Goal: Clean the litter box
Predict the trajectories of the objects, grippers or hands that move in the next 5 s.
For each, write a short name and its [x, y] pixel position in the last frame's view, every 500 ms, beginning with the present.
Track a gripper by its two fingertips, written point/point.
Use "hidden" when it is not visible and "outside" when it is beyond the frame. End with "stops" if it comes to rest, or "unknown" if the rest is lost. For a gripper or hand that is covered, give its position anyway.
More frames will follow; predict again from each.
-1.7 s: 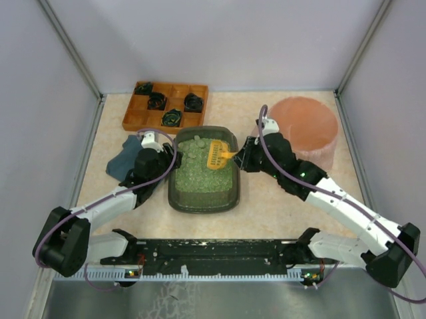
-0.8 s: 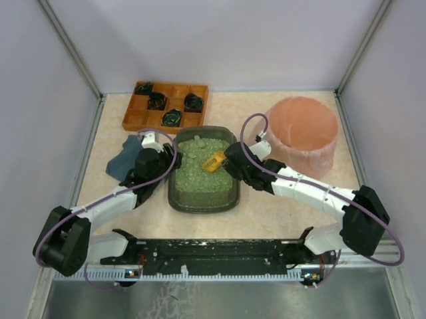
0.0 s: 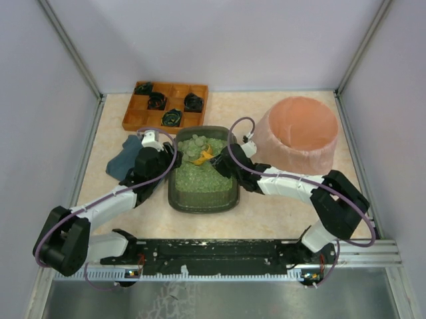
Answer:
yellow litter scoop: [204, 158] [209, 161] [213, 163] [218, 157] [214, 160] [214, 158] [214, 160] [214, 161] [212, 166] stops
large green litter clump: [191, 154] [197, 158] [203, 161] [207, 156] [202, 161] [204, 160] [204, 163] [204, 166] [202, 171] stops
small green litter clump: [200, 147] [204, 152] [208, 155] [213, 149] [209, 157] [210, 156] [210, 156] [210, 157] [210, 160] [209, 168] [213, 162]
robot's right gripper: [210, 161]/[213, 163] [219, 167]/[222, 169] [229, 173]/[231, 175] [238, 173]/[240, 174] [236, 173]/[237, 175] [238, 171]/[239, 172] [241, 171]/[242, 172] [238, 174]/[239, 175] [241, 177]/[242, 178] [241, 180]/[242, 181] [238, 181]/[239, 182]

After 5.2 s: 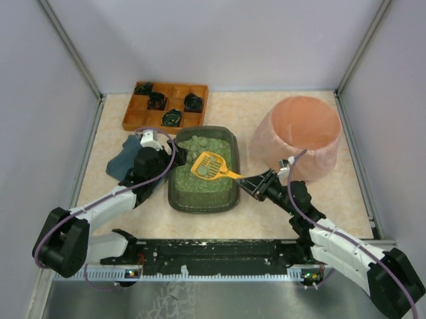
yellow litter scoop: [212, 167] [215, 164] [212, 166] [211, 164] [212, 158] [238, 125] [300, 117] [309, 121] [300, 125] [296, 123] [249, 135]
large green litter clump: [202, 170] [206, 164] [204, 168] [203, 167] [204, 161] [229, 127] [291, 115] hidden hidden hidden hidden
small green litter clump: [212, 159] [216, 156] [211, 157] [209, 153] [210, 145] [240, 113] [308, 106] [309, 119] [288, 132] [281, 136] [281, 136]
robot's right gripper: [237, 179]/[238, 181] [239, 178]/[240, 180] [238, 180]/[239, 181] [237, 180]/[237, 181] [238, 173]/[239, 174] [258, 145]/[260, 146] [307, 141]/[308, 143] [319, 146]/[323, 148] [298, 144]/[303, 144] [312, 142]/[317, 142] [266, 148]/[270, 147]

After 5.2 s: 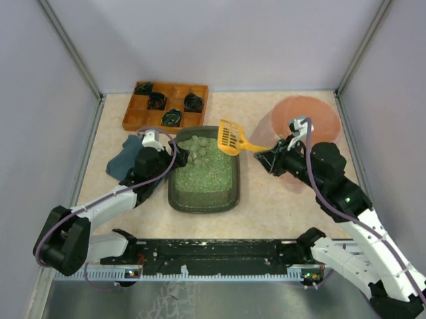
yellow litter scoop: [234, 140] [226, 150] [220, 158] [218, 169] [213, 169] [206, 164] [205, 165] [211, 169] [214, 167] [215, 162] [216, 159]
robot's right gripper: [256, 153]/[260, 151] [236, 168]/[239, 168] [233, 167]/[235, 168] [226, 172]/[229, 174] [221, 170]/[224, 172] [212, 167]/[214, 170] [212, 171]/[214, 173] [222, 176]/[225, 178] [229, 178]/[231, 180] [233, 177]/[235, 178] [234, 177]/[236, 178]

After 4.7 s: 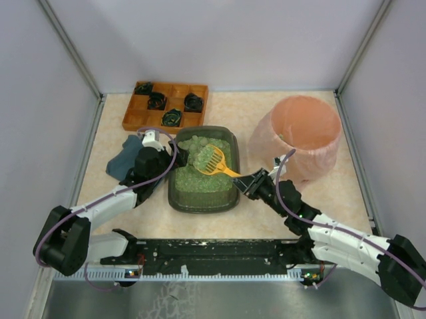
yellow litter scoop: [213, 161] [218, 157] [216, 162] [218, 167] [212, 163] [205, 159] [206, 162] [210, 161] [211, 161] [212, 164] [211, 165]
round green litter clump: [200, 160] [200, 160] [200, 160] [200, 160] [199, 159] [197, 157] [198, 161] [201, 161] [204, 165] [204, 169] [202, 169]
robot's right gripper: [232, 178]/[234, 179] [237, 176]/[238, 177] [236, 181]/[237, 182] [231, 177]/[234, 179] [221, 168]/[223, 171] [212, 167]/[214, 170] [214, 174]/[217, 176] [224, 176]/[226, 178] [227, 178]/[229, 180] [228, 180]/[230, 182] [232, 177]/[233, 178]

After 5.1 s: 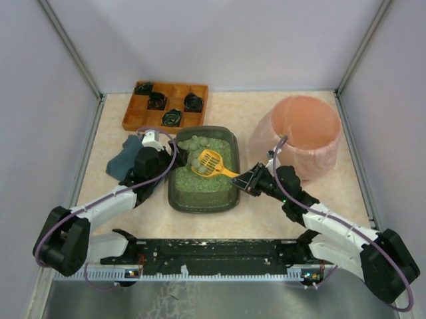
yellow litter scoop: [210, 165] [209, 166] [213, 160] [215, 161] [210, 163] [209, 165] [211, 162] [212, 158] [219, 142] [250, 125] [311, 119]
round green litter clump: [202, 169] [200, 170] [204, 164] [206, 164] [203, 164] [204, 165] [205, 164] [205, 160] [211, 144] [240, 127] [299, 121]
robot's left gripper: [170, 155]/[188, 151] [170, 155]/[188, 151] [170, 155]/[187, 151] [170, 155]/[188, 151] [170, 155]/[188, 151] [170, 155]/[187, 152] [166, 164]/[183, 160] [168, 165]/[184, 162] [168, 162]/[184, 159] stops
robot's right gripper: [230, 179]/[232, 181] [230, 180]/[231, 181] [233, 179]/[235, 180] [233, 178]/[234, 180] [230, 180]/[231, 181] [232, 177]/[233, 179] [231, 179]/[232, 181] [232, 177]/[233, 179] [235, 162]/[236, 164] [262, 140]/[264, 142] [315, 144]/[318, 146]

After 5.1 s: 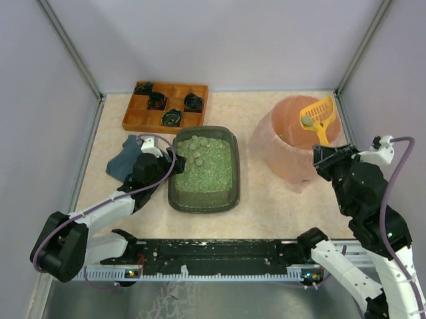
yellow litter scoop: [319, 118] [304, 118] [302, 118] [272, 107] [228, 138] [218, 157] [217, 165] [207, 163] stops
round green litter clump: [307, 120] [296, 125] hidden hidden hidden hidden hidden hidden hidden hidden hidden
robot's right gripper: [316, 145]/[320, 148] [307, 142]/[311, 142] [305, 141]/[310, 140] [292, 132]/[297, 131] [244, 162]/[247, 162] [231, 168]/[234, 169] [223, 170]/[226, 171] [211, 168]/[214, 169] [209, 176]/[211, 178] [217, 179]/[219, 180] [222, 180]/[225, 181]

